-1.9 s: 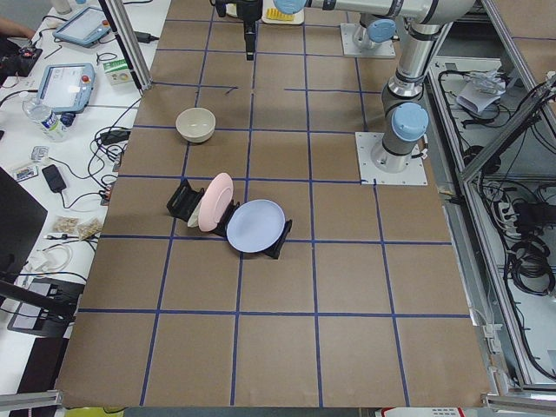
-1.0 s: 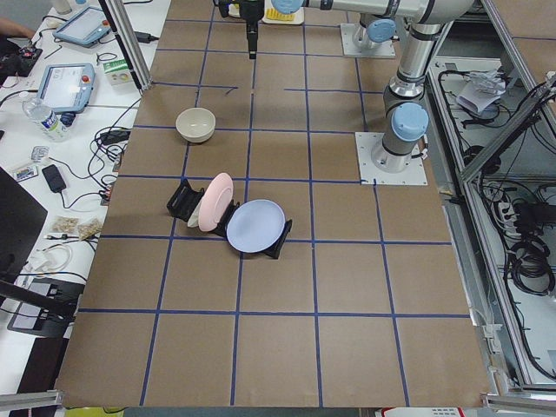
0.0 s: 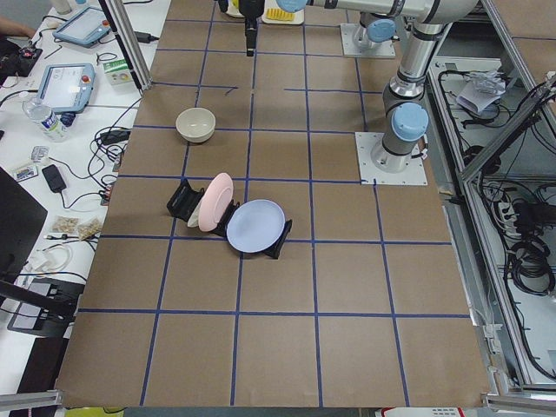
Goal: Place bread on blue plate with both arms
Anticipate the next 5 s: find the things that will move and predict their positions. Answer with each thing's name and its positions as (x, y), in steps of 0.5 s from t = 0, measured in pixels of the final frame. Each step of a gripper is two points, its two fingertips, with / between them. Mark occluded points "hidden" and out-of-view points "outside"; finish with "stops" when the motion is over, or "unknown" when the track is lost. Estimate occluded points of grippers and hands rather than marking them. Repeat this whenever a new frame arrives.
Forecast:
robot's left gripper: (249, 57)/(249, 40) (240, 58)/(239, 40) (240, 70)/(234, 52) (256, 118)/(237, 102) (276, 181)/(251, 167) (285, 220)/(261, 207) (284, 240)/(261, 228) (278, 247)/(261, 238) (272, 244)/(268, 242) (273, 243)/(273, 243) (278, 238)/(278, 238)
robot's right gripper: outside outside outside outside outside (268, 0)/outside (271, 9)/outside (275, 18)/(275, 9) (276, 21)/(276, 12) (276, 21)/(275, 13) (278, 18)/(278, 8)

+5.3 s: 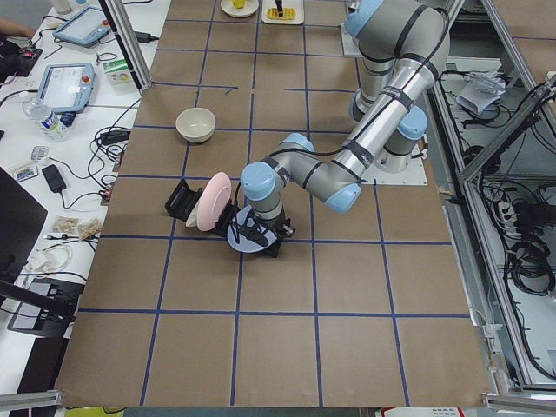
blue plate: (255, 228) (262, 216) (266, 182) (267, 133) (256, 106) (245, 80) (248, 84) stops
yellow ridged bread: (281, 13) (281, 13) (281, 13) (281, 13) (277, 7) (274, 1) (268, 3) (265, 4) hidden (246, 52) (246, 65)
robot's left gripper: (279, 236)/(279, 236) (285, 226)/(285, 226) (301, 196)/(301, 196) (285, 148)/(285, 148) (267, 109)/(267, 109) (254, 97)/(254, 97) (259, 98)/(259, 98) (256, 100)/(254, 95) (252, 86)/(246, 69) (266, 52)/(265, 35) (264, 50)/(264, 32)
robot's right gripper: (281, 18)/(279, 7) (281, 18)/(279, 8) (280, 19)/(278, 9) (278, 19)/(277, 11) (277, 17)/(276, 13) (270, 3)/(269, 2) (262, 5)/(262, 4) (261, 11)/(261, 10) (258, 22)/(258, 21) (247, 43)/(248, 42) (240, 72)/(240, 70)

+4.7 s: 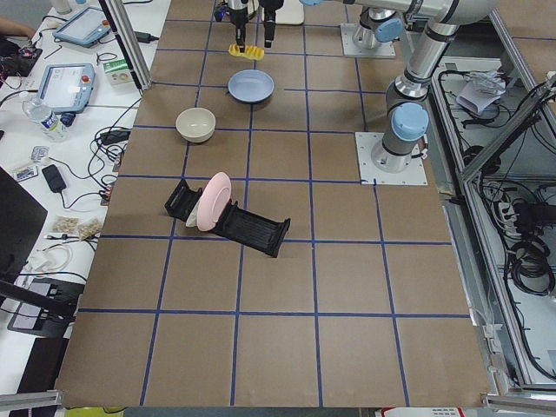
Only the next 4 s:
yellow ridged bread: (246, 52) (246, 76) (248, 79) (250, 81) stops
robot's left gripper: (267, 48)/(267, 31) (260, 55)/(261, 37) (255, 63)/(256, 45) (251, 56)/(254, 38) (250, 56)/(253, 38) (252, 60)/(255, 43) (252, 62)/(256, 46) (251, 62)/(255, 46) (258, 63)/(261, 47)
robot's right gripper: (242, 56)/(243, 55) (242, 79)/(242, 77) (245, 84)/(246, 78) (243, 82)/(246, 69) (238, 35)/(240, 23) outside stops

